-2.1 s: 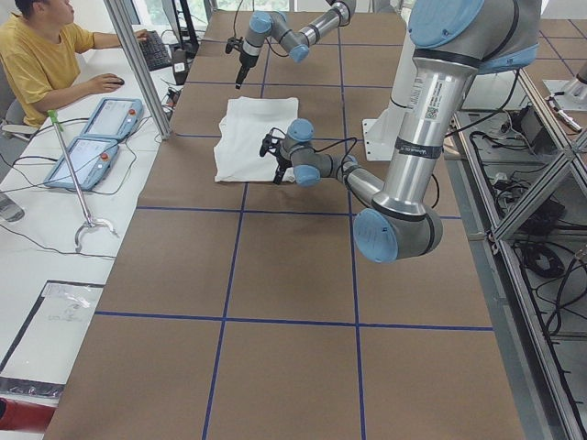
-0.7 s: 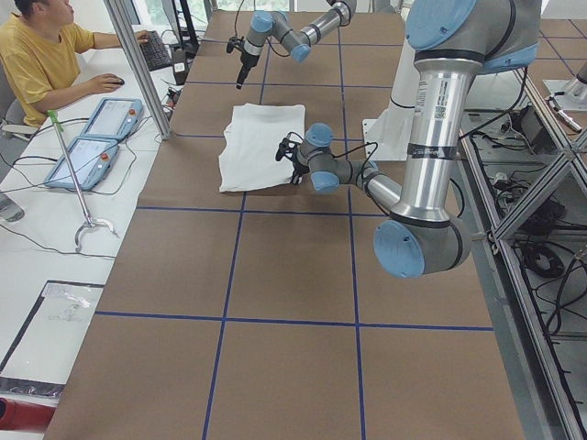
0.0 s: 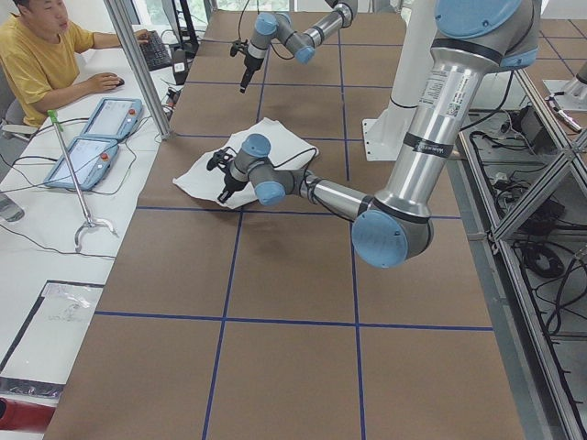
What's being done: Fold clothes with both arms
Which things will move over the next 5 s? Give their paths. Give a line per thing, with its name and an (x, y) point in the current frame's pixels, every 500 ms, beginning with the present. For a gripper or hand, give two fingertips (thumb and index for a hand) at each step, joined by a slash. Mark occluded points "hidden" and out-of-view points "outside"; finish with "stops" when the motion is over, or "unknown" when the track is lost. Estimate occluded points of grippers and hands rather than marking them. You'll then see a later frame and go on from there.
white cloth: (246, 165) (241, 166) (236, 168) (234, 169) (234, 169) (234, 169) (235, 168) (236, 167) (248, 156) (260, 145) (270, 137)
hand on the left: (113, 76)/(123, 81) (89, 58)/(99, 57) (65, 40)/(75, 34) (51, 32)/(62, 24) (49, 35)/(62, 27) (52, 33)/(63, 29) (63, 43)/(72, 44) (76, 57)/(83, 64) (75, 56)/(82, 63) stops
robot's left gripper: (222, 202)/(223, 201) (191, 197)/(191, 197) (186, 201)/(195, 192) (187, 205)/(201, 190) (188, 206)/(202, 191) (188, 206)/(202, 191) (189, 206)/(203, 192) (190, 207)/(204, 192) (191, 206)/(205, 191) (195, 201)/(209, 186) (222, 182)/(233, 164)
robot's right gripper: (242, 93)/(248, 83) (246, 99)/(252, 89) (245, 109)/(251, 99) (237, 131)/(244, 122) (242, 136)/(247, 127) (246, 138)/(250, 130) (247, 137)/(248, 133) (252, 130)/(252, 129) (285, 113)/(285, 112) (295, 108)/(295, 106) (297, 103)/(298, 96)

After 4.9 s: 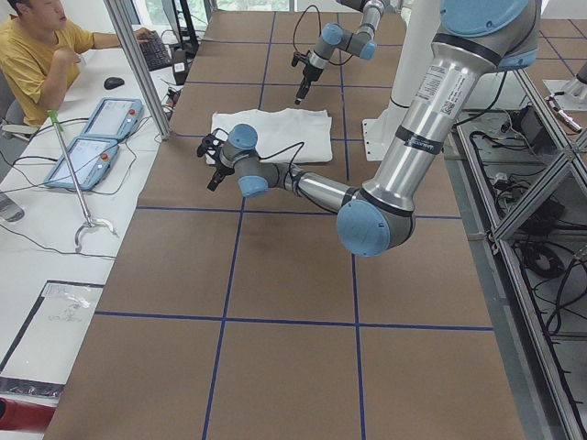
robot's left gripper: (212, 188)/(224, 171) (268, 167)/(274, 147) (310, 163)/(313, 144) (321, 164)/(322, 149) (324, 161)/(324, 152) (327, 154)/(327, 154) stops
robot's right gripper: (296, 105)/(297, 99) (302, 94)/(303, 86) (304, 90)/(305, 84) (304, 90)/(305, 84) (304, 91)/(305, 85) (305, 94)/(310, 88) (314, 104)/(323, 99) (323, 116)/(333, 110) (323, 118)/(332, 112) stops

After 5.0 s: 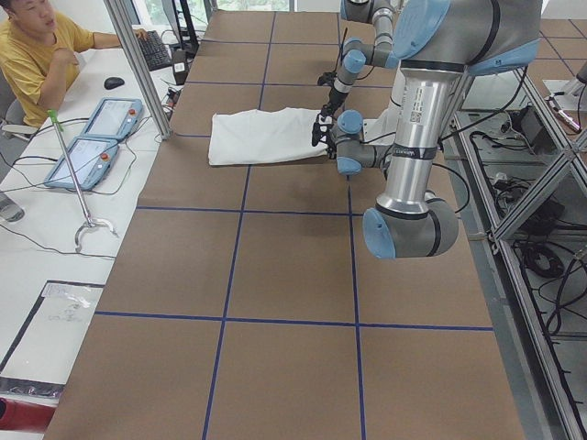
white cloth: (269, 137) (280, 135) (292, 133) (302, 133) (306, 137) (301, 139) (295, 140) (288, 141) (283, 142) stops
hand on the left: (72, 55)/(78, 63) (70, 68)/(76, 77) (68, 82)/(73, 90) (66, 93)/(70, 101) (63, 95)/(66, 104) (66, 96)/(71, 103) (72, 95)/(79, 101) (80, 93)/(89, 98) (86, 91)/(97, 95) stops
hand on the right: (138, 38)/(147, 37) (137, 39)/(145, 37) (135, 40)/(143, 37) (131, 42)/(139, 39) (118, 48)/(127, 44) (98, 57)/(112, 48) (93, 62)/(110, 54) (95, 66)/(115, 60) (97, 70)/(118, 65) (96, 69)/(115, 64) (92, 66)/(108, 63)
robot's left gripper: (328, 150)/(328, 150) (328, 150)/(328, 150) (334, 135)/(334, 134) (352, 105)/(352, 105) (336, 121)/(336, 121) (314, 137)/(314, 137) (291, 142)/(291, 142) (275, 151)/(275, 151) (264, 158)/(266, 150) (270, 162)/(276, 146) (275, 169)/(280, 154)
robot's right gripper: (322, 121)/(330, 116) (325, 119)/(326, 118) (328, 101)/(329, 101) (339, 73)/(340, 73) (321, 83)/(322, 83) (290, 101)/(291, 100) (275, 106)/(276, 106) (271, 113)/(271, 113) (267, 115)/(270, 113) (262, 114)/(272, 106) (263, 113)/(272, 105)

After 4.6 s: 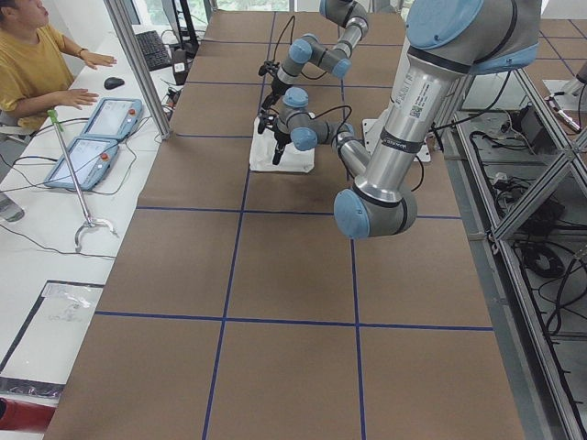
hand on the left: (87, 90)/(98, 95) (87, 90)/(97, 95) (86, 90)/(97, 95) (86, 91)/(96, 95) (85, 91)/(95, 95) (85, 91)/(95, 95) (85, 91)/(95, 95) (88, 89)/(98, 94) (97, 85)/(107, 90) (106, 80)/(117, 86) (109, 80)/(118, 86)
hand on the right: (95, 69)/(115, 64) (91, 65)/(106, 62) (87, 62)/(97, 60) (79, 61)/(86, 60) (60, 66)/(70, 64) (79, 68)/(87, 66) (74, 72)/(82, 70) (71, 75)/(79, 74) stops
robot's left gripper: (274, 164)/(280, 148) (270, 170)/(274, 154) (238, 176)/(242, 160) (227, 169)/(233, 154) (230, 162)/(240, 146) (218, 195)/(238, 179) (233, 258)/(250, 231) (250, 292)/(262, 260) (268, 313)/(276, 280) stops
robot's right gripper: (263, 114)/(272, 105) (262, 113)/(272, 104) (262, 113)/(272, 104) (261, 110)/(269, 101) (255, 84)/(259, 73) (264, 38)/(262, 28) (290, 16)/(289, 7) (299, 14)/(298, 6) (301, 13)/(301, 6) stops

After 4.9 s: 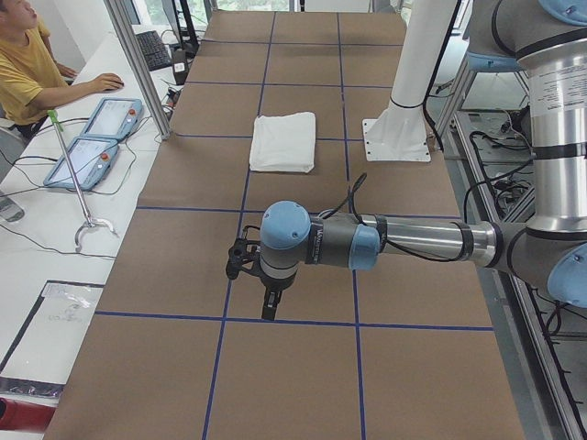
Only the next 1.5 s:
hand on the left: (113, 77)/(124, 82) (96, 88)/(101, 98) (79, 99)/(78, 114) (62, 110)/(55, 130)

